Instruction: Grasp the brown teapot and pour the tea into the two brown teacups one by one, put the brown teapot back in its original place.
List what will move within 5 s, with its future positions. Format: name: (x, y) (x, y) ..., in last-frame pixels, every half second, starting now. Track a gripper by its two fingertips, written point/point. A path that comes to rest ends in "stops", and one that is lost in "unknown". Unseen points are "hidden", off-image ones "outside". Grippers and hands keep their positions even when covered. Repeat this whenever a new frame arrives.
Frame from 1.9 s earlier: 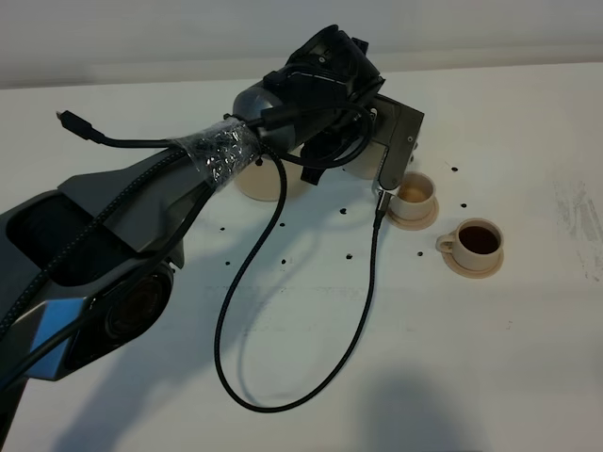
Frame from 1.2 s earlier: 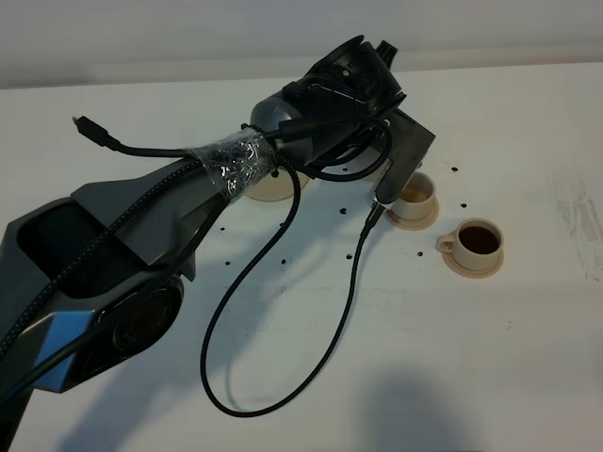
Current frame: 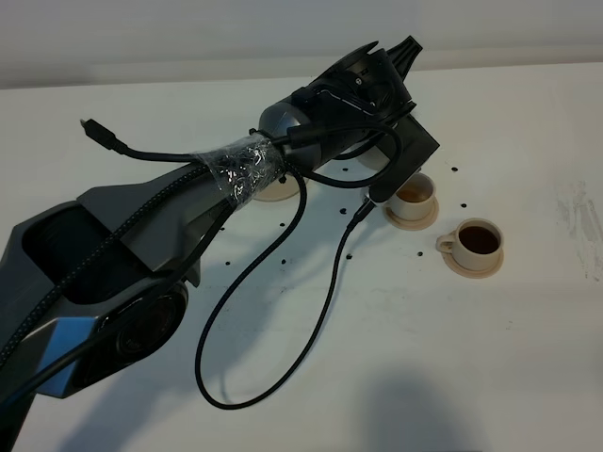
brown teapot: (383, 137) (387, 138) (392, 136) (397, 129) (396, 126) (397, 124) (400, 124) (402, 124) (405, 122) (408, 122) (404, 129)
black gripper: (354, 121)/(363, 111) (360, 118)/(369, 109) (366, 113)/(375, 105) (373, 105)/(382, 97) (374, 100)/(383, 92) (376, 97)/(386, 90) (380, 95)/(390, 89) (383, 94)/(393, 87) (387, 91)/(398, 85) (391, 90)/(401, 84) (383, 101)/(393, 94)

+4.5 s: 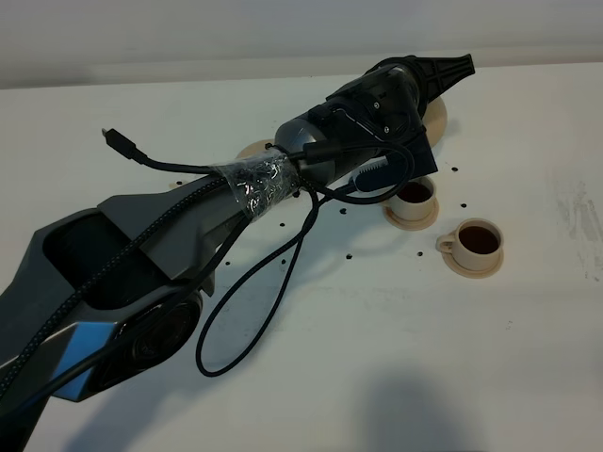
brown teapot: (408, 121) (404, 129) (397, 136) (384, 145) (371, 155) (375, 173) (409, 201) (403, 222) (390, 218) (290, 140) (272, 151)
black gripper: (391, 89)/(401, 84) (383, 101)/(393, 93) (371, 116)/(379, 107) (351, 137)/(357, 126) (331, 158)/(335, 146) (334, 189)/(333, 175) (366, 218)/(359, 206) (362, 242)/(354, 232) (349, 238)/(340, 228) (267, 168)/(256, 163) (256, 181)/(245, 178)

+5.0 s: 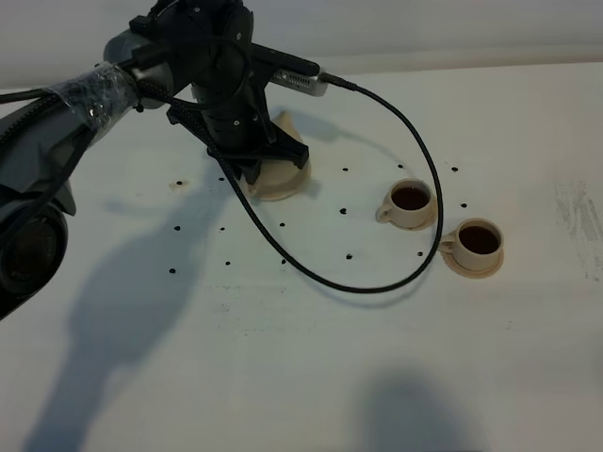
black gripper: (256, 181)/(245, 178) (252, 177)/(240, 175) (256, 183)/(244, 181) (262, 187)/(229, 179) (254, 188)/(201, 169) (173, 301)/(107, 272) outside outside outside outside outside

